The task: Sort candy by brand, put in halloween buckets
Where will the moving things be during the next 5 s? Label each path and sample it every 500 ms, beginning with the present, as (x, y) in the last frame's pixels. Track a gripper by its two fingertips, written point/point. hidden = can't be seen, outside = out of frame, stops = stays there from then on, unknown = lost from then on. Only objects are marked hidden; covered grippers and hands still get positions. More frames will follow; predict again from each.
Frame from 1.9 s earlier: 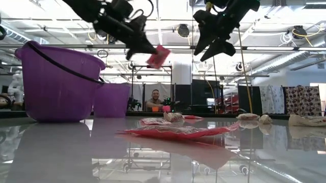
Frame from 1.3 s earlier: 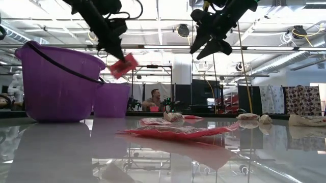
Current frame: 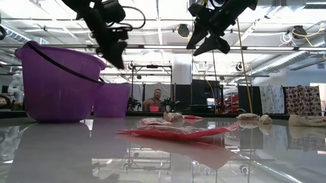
red candy packet: (156, 121) (156, 121) (156, 121) (156, 121) (156, 121) (158, 110) (160, 106) (161, 102) (153, 68) (133, 62) (118, 71)
robot's left gripper: (120, 68)/(124, 68) (159, 45)/(159, 41) (167, 60)/(167, 56) (169, 68)/(169, 64) (164, 99)/(163, 97) (159, 123)/(157, 122) (157, 125)/(156, 125) (159, 99)/(159, 99) (151, 55)/(151, 55) (130, 48)/(130, 48) (117, 60)/(117, 60)
robot's right gripper: (187, 50)/(193, 56) (186, 45)/(191, 52) (186, 43)/(192, 51) (187, 45)/(192, 52) (186, 56)/(192, 61) (186, 59)/(191, 64) (186, 60)/(192, 65) (185, 60)/(190, 64) (185, 62)/(191, 66) (183, 61)/(189, 65) (181, 59)/(187, 63)

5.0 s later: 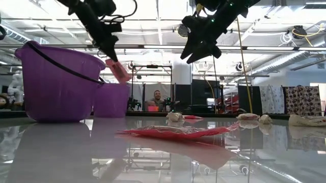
red candy packet: (118, 71) (111, 79) hidden hidden hidden hidden hidden hidden hidden hidden hidden
red candy packet: hidden hidden hidden hidden hidden hidden hidden hidden hidden (253, 51) (209, 51)
robot's left gripper: (117, 60)/(117, 60) (110, 68)/(111, 68) (121, 63)/(124, 62) (155, 45)/(157, 43) (162, 55)/(163, 52) (165, 53)/(167, 51) (165, 53)/(167, 51) (166, 52)/(167, 49) (170, 44)/(171, 40) (175, 34)/(175, 29) (180, 44)/(181, 38)
robot's right gripper: (181, 59)/(187, 63) (182, 60)/(187, 63) (180, 57)/(185, 62) (250, 59)/(256, 68) outside outside outside outside outside (248, 67)/(248, 67) (214, 56)/(214, 56)

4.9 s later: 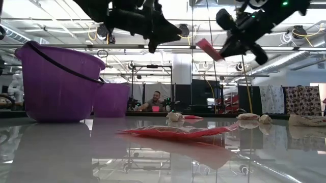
red candy packet: (210, 50) (206, 54) (205, 55) (204, 55) (193, 55) (167, 59) (142, 62) (118, 67) hidden hidden hidden
robot's left gripper: (180, 37)/(180, 32) (178, 45)/(179, 38) (189, 53)/(190, 46) (190, 52)/(192, 45) (190, 52)/(192, 46) (190, 46)/(190, 46) (156, 46)/(156, 46) (112, 58)/(112, 58) (109, 65)/(110, 65) (113, 65)/(115, 65) (139, 53)/(141, 52)
robot's right gripper: (217, 59)/(217, 59) (213, 59)/(213, 59) (211, 62)/(211, 62) (211, 62)/(211, 62) (208, 59)/(208, 59) (205, 56)/(205, 56) (202, 58)/(206, 61) (204, 61)/(209, 64) (204, 61)/(208, 64) stops

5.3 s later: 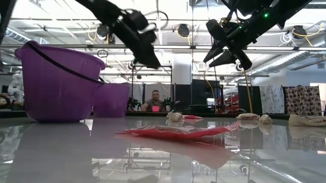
red candy packet: (178, 132) (178, 132) (178, 132) (178, 132) (180, 124) (182, 117) (182, 86) (173, 36) (144, 40) (133, 55) (121, 69)
robot's left gripper: (158, 67)/(160, 65) (180, 79)/(178, 76) (161, 88)/(156, 83) (161, 84)/(157, 79) (156, 94)/(148, 92) (151, 144)/(140, 147) (139, 126)/(139, 126) (159, 37)/(159, 37) (136, 41)/(136, 41) (131, 54)/(131, 54) (115, 67)/(115, 67)
robot's right gripper: (204, 63)/(209, 67) (205, 63)/(210, 68) (204, 59)/(209, 65) (209, 48)/(213, 55) (219, 44)/(222, 52) (230, 70)/(233, 78) (228, 65)/(232, 74) (225, 63)/(229, 72) (199, 65)/(205, 72) (189, 67)/(194, 72) (188, 75)/(192, 79)

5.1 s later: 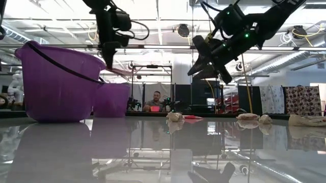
red candy packet: (192, 117) (192, 117) (192, 117) (192, 117) (192, 117) (192, 117) (192, 117) (192, 116) (181, 89) (170, 66) (166, 58)
robot's left gripper: (111, 68)/(111, 68) (104, 74)/(104, 73) (105, 76)/(106, 76) (111, 75)/(111, 75) (122, 55)/(123, 54) (117, 52)/(119, 51) (115, 53)/(118, 52) (116, 53)/(118, 52) (129, 53)/(130, 51) (158, 47)/(156, 48) (163, 49)/(160, 50)
robot's right gripper: (188, 76)/(192, 80) (191, 77)/(194, 80) (191, 77)/(195, 80) (193, 80)/(197, 83) (190, 93)/(194, 95) (178, 108)/(186, 110) (189, 117)/(198, 118) (193, 121)/(198, 121) (186, 89)/(186, 90) (176, 58)/(176, 58) (175, 57)/(175, 57)

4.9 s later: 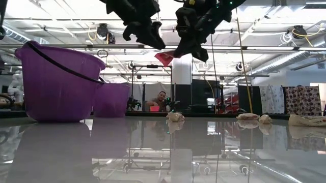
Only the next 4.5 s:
red candy packet: (166, 58) (167, 59) (168, 60) (160, 61) (139, 62) (119, 63) hidden hidden hidden hidden
robot's left gripper: (164, 47)/(161, 49) (165, 59)/(161, 60) (165, 57)/(162, 60) (162, 60)/(162, 60) (154, 57)/(154, 57) (108, 59)/(108, 59) (104, 60)/(104, 60) (105, 60)/(105, 60) (138, 41)/(138, 41) (148, 46)/(148, 45)
robot's right gripper: (175, 57)/(175, 57) (175, 56)/(175, 56) (175, 56)/(175, 56) (175, 56)/(175, 56) (172, 54)/(177, 61) (171, 53)/(177, 63) (167, 50)/(173, 60) (169, 51)/(175, 61) (178, 58)/(184, 67) (267, 94)/(273, 98)

